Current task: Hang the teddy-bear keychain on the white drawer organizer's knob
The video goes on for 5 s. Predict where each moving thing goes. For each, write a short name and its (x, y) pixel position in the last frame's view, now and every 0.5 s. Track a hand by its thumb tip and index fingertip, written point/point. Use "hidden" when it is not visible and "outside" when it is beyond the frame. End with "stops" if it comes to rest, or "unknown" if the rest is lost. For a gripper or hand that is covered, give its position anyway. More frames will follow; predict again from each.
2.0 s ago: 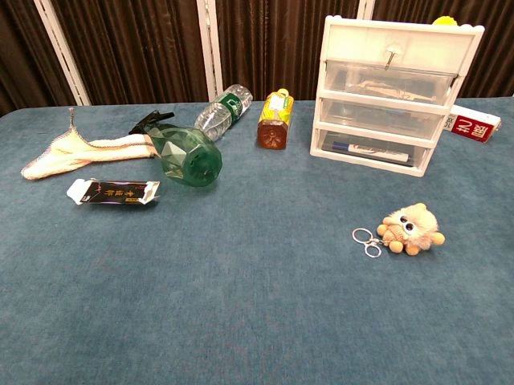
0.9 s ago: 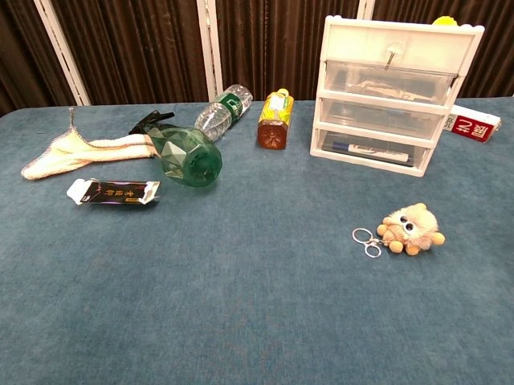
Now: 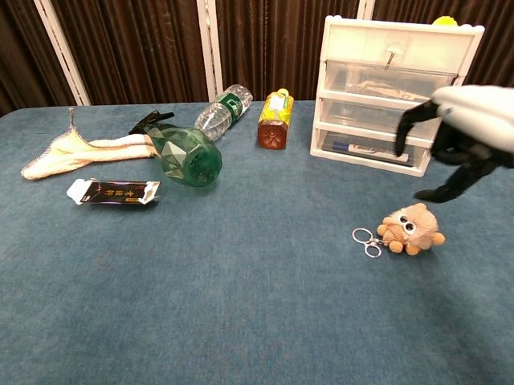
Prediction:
robot hand: (417, 195)/(398, 155) (360, 229)/(349, 199) (356, 236)/(348, 213) (354, 245)/(347, 219) (347, 247)/(344, 228) (345, 245)/(341, 229) (350, 245)/(347, 229) (355, 244)/(351, 229) (361, 244)/(356, 234) (364, 244)/(359, 237) (364, 244)/(359, 238)

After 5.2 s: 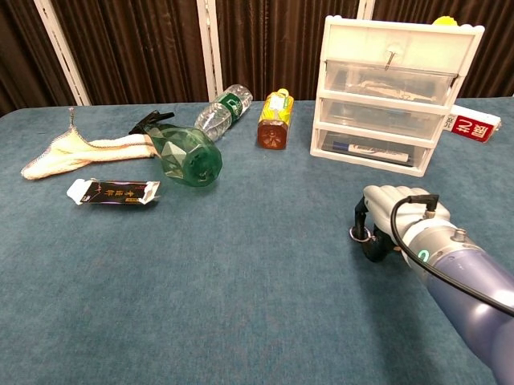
teddy-bear keychain: (406, 230) (406, 230) (405, 230) (403, 230) (393, 222) (367, 178) (383, 134) (374, 114) (373, 107) (378, 109) (377, 110)
robot hand: (364, 244)/(360, 238) (364, 240)/(359, 237) (363, 235)/(361, 230) (363, 229)/(361, 223) (364, 199)/(362, 195) (378, 133)/(376, 129) (388, 81)/(387, 76) (388, 65)/(387, 60) (387, 58)/(386, 53) stops

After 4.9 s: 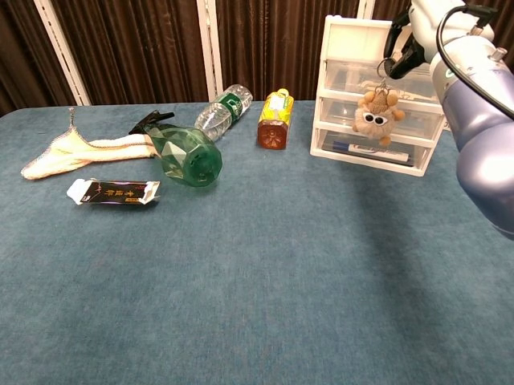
teddy-bear keychain: (377, 111) (375, 102) (377, 87) (368, 108) (372, 110) (371, 113) (364, 113) (374, 110) (377, 105) stops
robot hand: (388, 63)/(387, 58) (386, 51)/(385, 45) (387, 34)/(385, 29) (374, 58)/(371, 53) (382, 60)/(378, 57) (384, 64)/(380, 61) (378, 63)/(374, 60) (382, 59)/(378, 56) (386, 54)/(381, 51) (388, 53)/(382, 52) (391, 56)/(385, 55)

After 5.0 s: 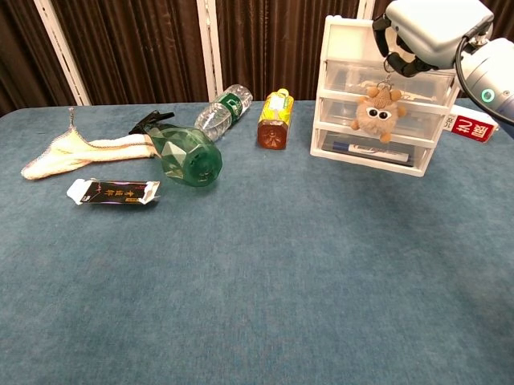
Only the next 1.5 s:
robot hand: (391, 56)/(385, 55) (384, 62)/(378, 60) (381, 68)/(376, 62) (384, 65)/(363, 38)

